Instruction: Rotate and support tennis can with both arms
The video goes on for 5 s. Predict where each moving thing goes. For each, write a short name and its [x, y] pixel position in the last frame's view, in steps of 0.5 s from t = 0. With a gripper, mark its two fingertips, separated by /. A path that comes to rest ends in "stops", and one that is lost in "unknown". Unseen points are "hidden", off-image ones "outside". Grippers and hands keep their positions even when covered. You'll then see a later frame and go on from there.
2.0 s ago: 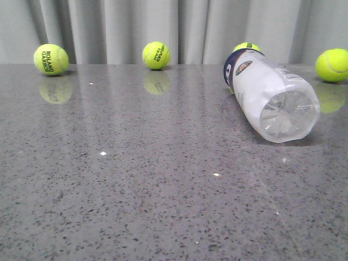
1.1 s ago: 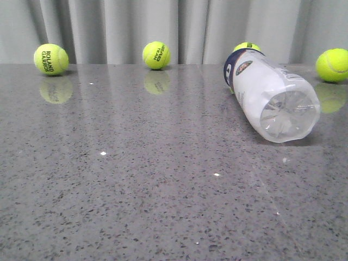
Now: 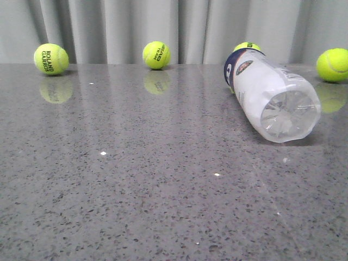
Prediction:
white and blue tennis ball can: [270, 94] [270, 94] [270, 94] [270, 94] [274, 94] [275, 86] [272, 73] [236, 52] [192, 48] [192, 82] [190, 89]
robot's right gripper: outside outside outside [280, 37]/[324, 54] [264, 86]/[306, 99] [261, 102]/[300, 115] [262, 98]/[296, 107] [221, 71]/[235, 67] [203, 81]/[196, 66] [200, 113]/[193, 97] [199, 119]/[192, 100]

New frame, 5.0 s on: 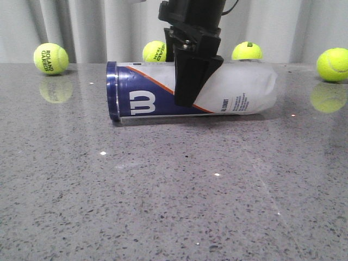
robot's right gripper: [199, 119]/[192, 100] [201, 118]/[193, 99] [211, 77]/[204, 58] [239, 12]/[266, 5] [304, 5]/[304, 5] outside outside outside outside stops

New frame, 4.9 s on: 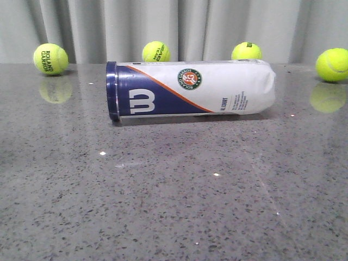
white and blue tennis ball can: [190, 89] [190, 89] [190, 89] [190, 89] [194, 87] [193, 77] [211, 30] [184, 8] [143, 28] [129, 44] [139, 48]
robot's left gripper: outside [6, 31]/[41, 8] [80, 83]/[105, 59] [125, 94]/[148, 67] [151, 99]/[170, 75] [171, 76]/[173, 72] outside outside outside outside outside

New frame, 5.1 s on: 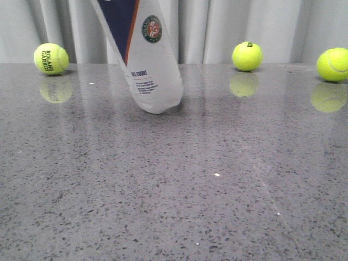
white and blue tennis ball can: [141, 48] [163, 50] stops

